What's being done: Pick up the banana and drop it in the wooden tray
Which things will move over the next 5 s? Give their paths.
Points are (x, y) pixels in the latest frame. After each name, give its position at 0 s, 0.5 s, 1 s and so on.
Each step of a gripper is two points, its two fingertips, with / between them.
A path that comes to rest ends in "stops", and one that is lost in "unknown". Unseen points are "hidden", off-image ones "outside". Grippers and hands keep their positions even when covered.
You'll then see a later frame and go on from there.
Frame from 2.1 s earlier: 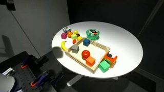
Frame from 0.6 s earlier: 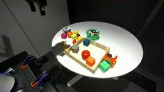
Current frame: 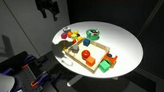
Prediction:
gripper: (55, 21)/(46, 18) (61, 25)/(51, 23) (61, 26)/(51, 24) (63, 28)/(52, 26) (64, 33)/(53, 33) (66, 38)/(56, 39) (66, 39)/(56, 41) (66, 40)/(56, 42) (65, 43)/(55, 45) (66, 44)/(57, 45) (66, 45)/(59, 47)

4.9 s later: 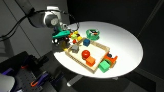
yellow banana: (64, 46) (64, 45) (64, 44) (64, 43) (65, 41) (69, 40) (72, 40) (76, 42) (77, 47) (79, 51) (80, 52)
gripper: (67, 45)/(59, 47) (65, 46)/(62, 47) (66, 44)/(62, 45) (65, 43)/(61, 43) (66, 41)/(62, 41) (69, 40)/(66, 40) (72, 41)/(69, 40) (77, 43)/(73, 41) (79, 44)/(74, 42) (79, 43)/(71, 40) (75, 42)/(66, 40)

